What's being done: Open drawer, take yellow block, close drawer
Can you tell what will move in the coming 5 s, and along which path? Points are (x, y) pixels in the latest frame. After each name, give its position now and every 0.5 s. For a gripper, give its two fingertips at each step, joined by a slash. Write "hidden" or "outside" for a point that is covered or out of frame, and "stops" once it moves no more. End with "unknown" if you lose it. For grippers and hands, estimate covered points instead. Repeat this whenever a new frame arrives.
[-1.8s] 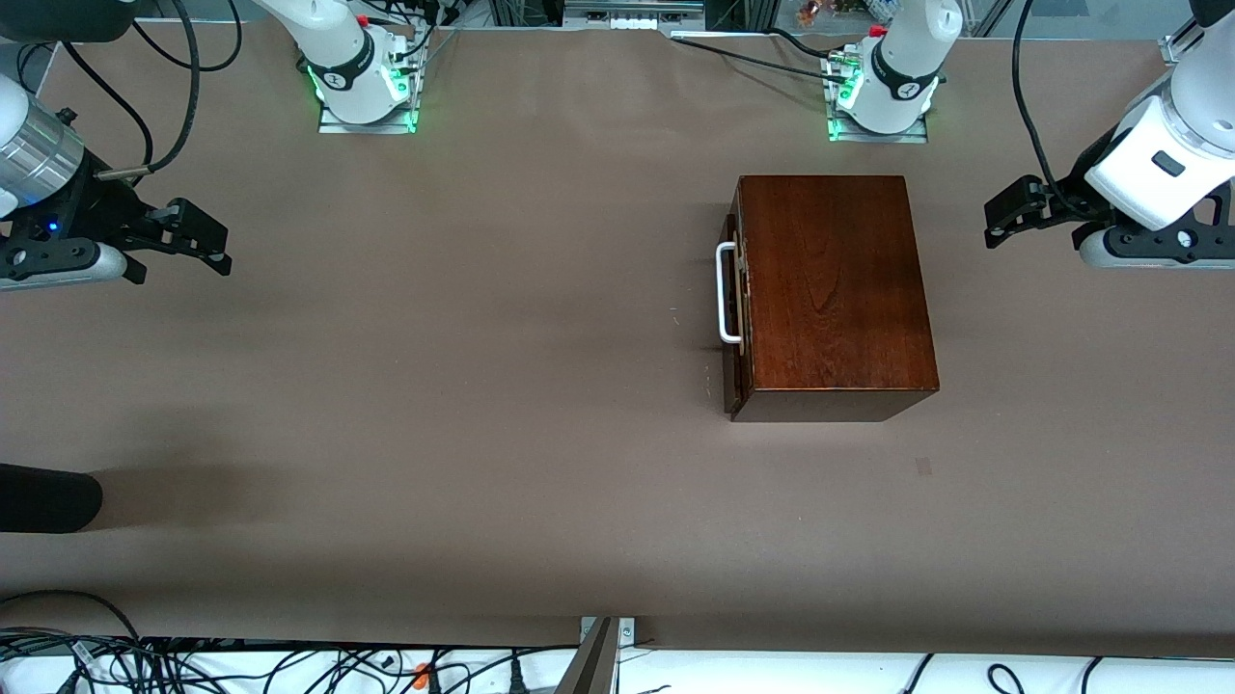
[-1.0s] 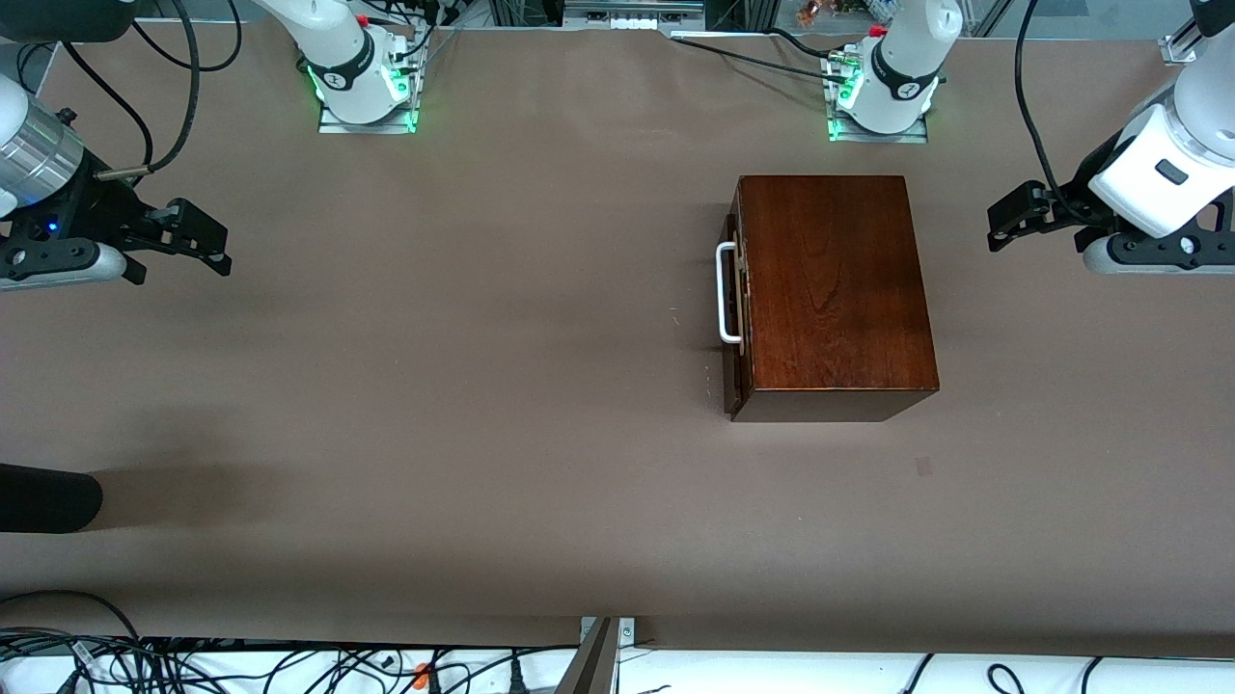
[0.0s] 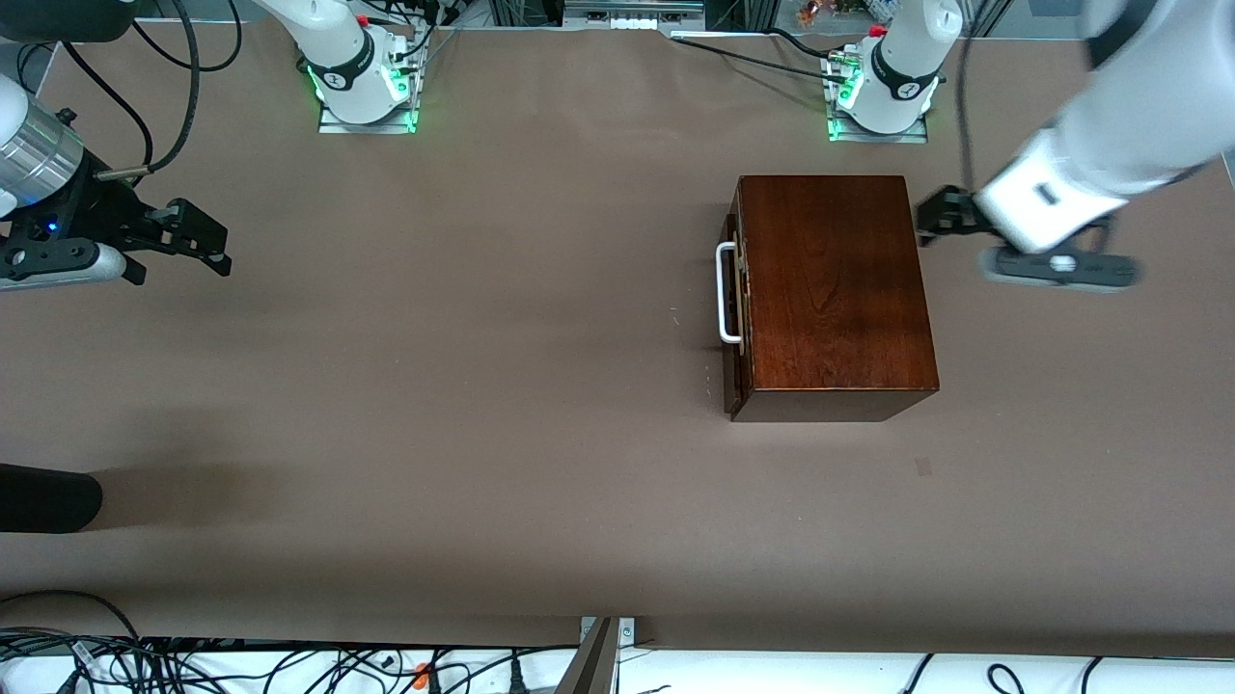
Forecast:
robot's left gripper: (925, 238)/(1002, 246) (751, 233)/(818, 252) (676, 263)/(738, 275) (664, 265)/(724, 273) (666, 272)/(723, 274) (663, 273)/(718, 272) (664, 280)/(717, 281) stops

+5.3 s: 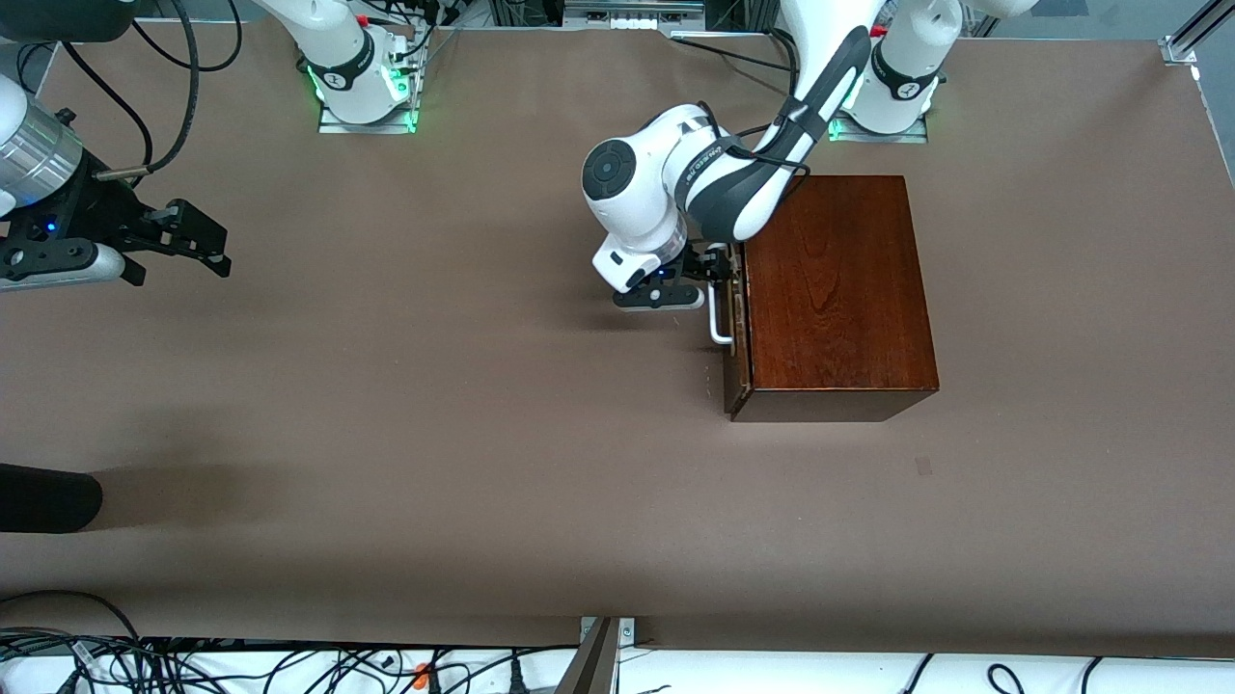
wooden drawer with white handle: (803, 295) (782, 295) (760, 295) stops
robot's left gripper: (663, 287)/(714, 284) (624, 282)/(677, 280) (610, 283)/(663, 282) (618, 269)/(674, 269) (727, 253)/(797, 252) (911, 263)/(993, 266) (1010, 253)/(1094, 258) (1015, 240)/(1095, 243) stops
robot's right gripper: (145, 279)/(224, 271) (145, 279)/(223, 272) (144, 280)/(222, 272) (144, 279)/(223, 272) (146, 279)/(224, 272) (147, 280)/(225, 273) (261, 287)/(335, 268) (526, 265)/(568, 216) (664, 251)/(680, 201) (697, 274)/(701, 224) (707, 273)/(706, 226)

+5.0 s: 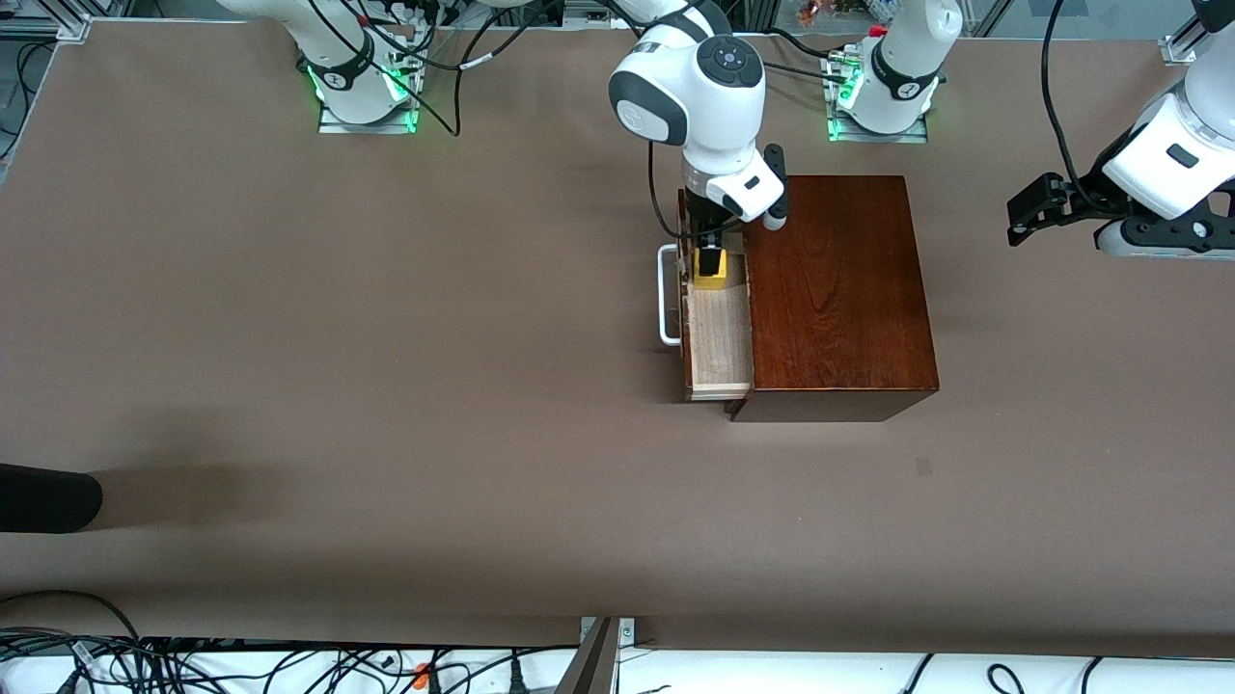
yellow block: (710, 266) (710, 266) (710, 266) (707, 265) (671, 244) (505, 290) (309, 346) (296, 372) (315, 381) (338, 383) (369, 385)
robot's left gripper: (1013, 238)/(1094, 241) (1015, 238)/(1095, 241) (1022, 243)/(1102, 244) (1029, 246)/(1108, 246) (1031, 246)/(1110, 245) (953, 230)/(1030, 240) (842, 214)/(912, 238) (696, 210)/(734, 266) (625, 251)/(623, 306) (644, 258)/(637, 309) (657, 253)/(650, 304)
robot's right gripper: (706, 274)/(706, 227) (705, 279)/(704, 233) (708, 289)/(708, 251) (707, 285)/(708, 257) (683, 250)/(689, 219) (483, 308)/(507, 272) (284, 357)/(318, 326) (274, 385)/(305, 364) (298, 387)/(329, 374) (322, 384)/(351, 377) (357, 390)/(384, 385)

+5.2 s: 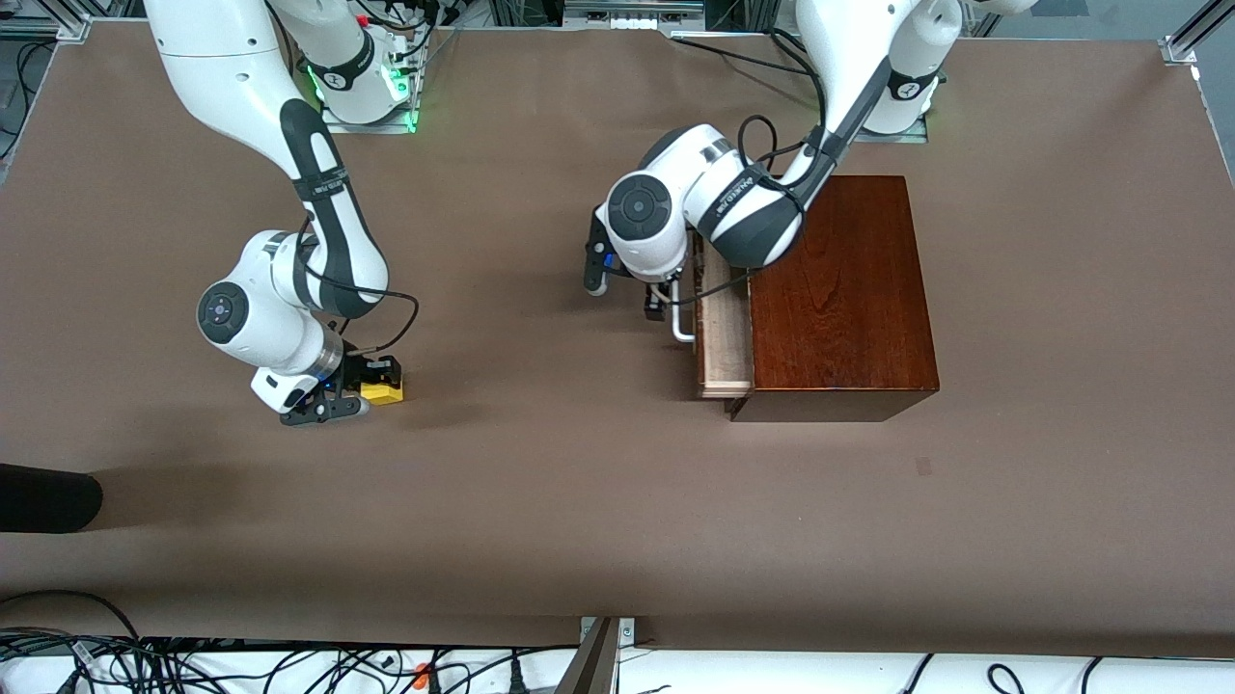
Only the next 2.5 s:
wooden drawer with white handle: (766, 295) (796, 295) (803, 295) stops
robot's left gripper: (669, 254)/(663, 306) (695, 264)/(692, 317) (707, 266)/(704, 320) (710, 266)/(707, 320) (714, 267)/(711, 321) (729, 239)/(733, 300)
robot's right gripper: (367, 389)/(395, 384) (355, 395)/(397, 388) (329, 404)/(379, 396) (306, 392)/(362, 391) (252, 345)/(318, 341) (161, 260)/(235, 250)

